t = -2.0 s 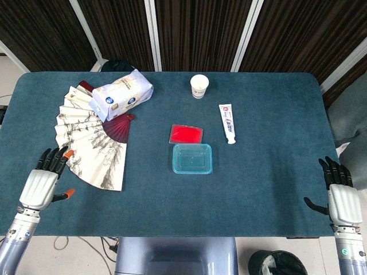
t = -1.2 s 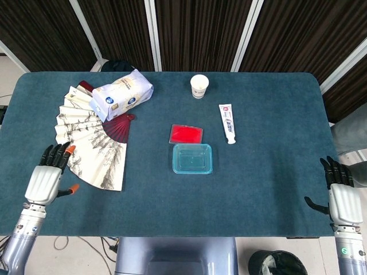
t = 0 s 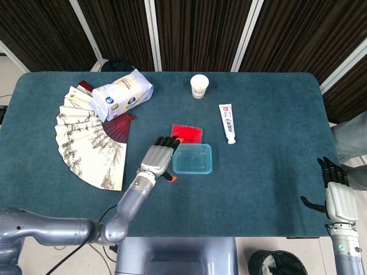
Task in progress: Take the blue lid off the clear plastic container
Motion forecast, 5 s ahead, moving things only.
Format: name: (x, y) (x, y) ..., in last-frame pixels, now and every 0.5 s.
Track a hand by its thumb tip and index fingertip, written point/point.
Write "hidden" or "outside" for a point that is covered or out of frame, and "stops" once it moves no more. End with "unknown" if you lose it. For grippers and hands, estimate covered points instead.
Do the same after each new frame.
blue plastic lid: (192, 159) (192, 159) (198, 162) (205, 169) (207, 181) stops
clear plastic container: (192, 159) (192, 159) (198, 163) (205, 170) (206, 182) stops
left robot hand: (175, 178)/(182, 139) (186, 178)/(191, 141) (194, 179)/(199, 144) (194, 184)/(212, 151) (193, 192)/(214, 163) (195, 193)/(215, 164) stops
right robot hand: (301, 197)/(318, 159) (300, 197)/(318, 159) (300, 197)/(318, 159) (296, 195)/(312, 156) (263, 198)/(272, 159) (236, 200)/(241, 162) (222, 206)/(226, 166) (217, 205)/(223, 166) (216, 203)/(223, 164) stops

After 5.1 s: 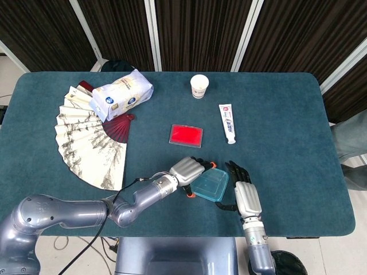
blue plastic lid: (209, 183) (208, 180) (208, 181) (208, 183) (212, 187) (212, 186) (212, 183) (212, 178) (218, 169) (238, 158) (251, 155)
clear plastic container: (208, 183) (207, 182) (207, 184) (208, 186) (210, 190) (210, 188) (210, 190) (211, 191) (210, 191) (208, 194) (208, 194)
left robot hand: (194, 195)/(215, 166) (193, 194)/(214, 164) (193, 195)/(214, 166) (194, 198)/(215, 167) (197, 202)/(218, 170) (194, 197)/(216, 166) (193, 196)/(216, 166) (192, 192)/(216, 161) (189, 179)/(210, 143) (172, 165)/(189, 126) (141, 169)/(154, 128)
right robot hand: (216, 202)/(225, 163) (213, 199)/(225, 160) (212, 196)/(227, 157) (213, 198)/(227, 158) (217, 195)/(231, 157) (215, 195)/(228, 156) (215, 195)/(217, 177) (218, 189)/(218, 181) (224, 174)/(224, 170) (242, 160)/(242, 155) (264, 159)/(270, 143)

